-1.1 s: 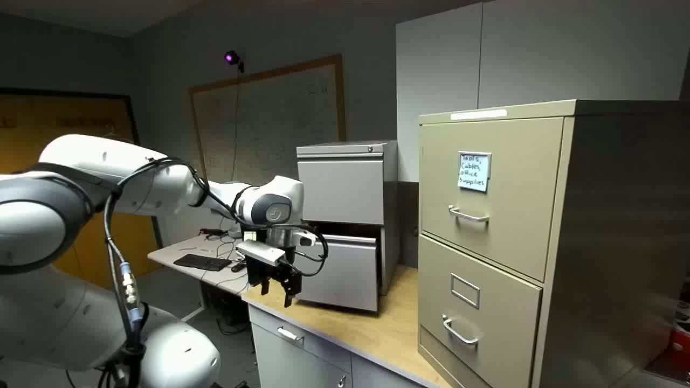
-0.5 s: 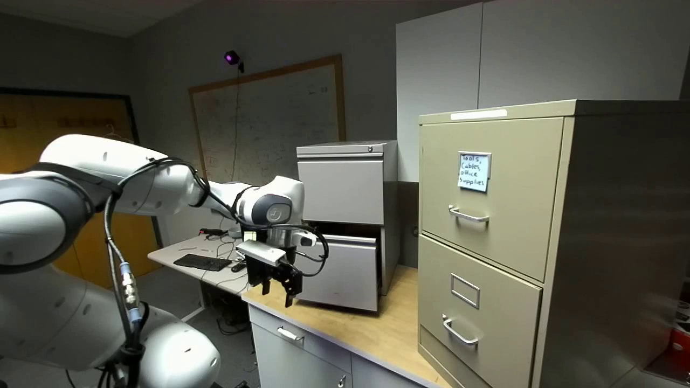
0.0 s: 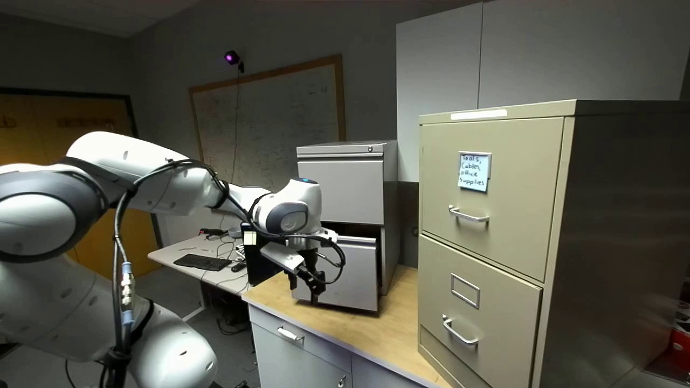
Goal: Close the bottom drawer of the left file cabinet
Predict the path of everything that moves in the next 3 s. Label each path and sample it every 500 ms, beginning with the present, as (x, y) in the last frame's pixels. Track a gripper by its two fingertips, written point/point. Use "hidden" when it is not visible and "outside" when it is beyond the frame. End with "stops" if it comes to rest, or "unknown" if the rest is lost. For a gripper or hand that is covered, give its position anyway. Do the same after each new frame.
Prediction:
gray file cabinet drawer: (333, 271) (333, 271) (333, 271) (334, 269) (335, 267) (339, 263) (342, 259)
gripper: (315, 303)/(295, 290) (345, 282)/(335, 272) (353, 258)/(352, 258) (359, 248)/(359, 247) (361, 244)/(361, 244) (358, 240)/(358, 240) (352, 236)/(352, 236)

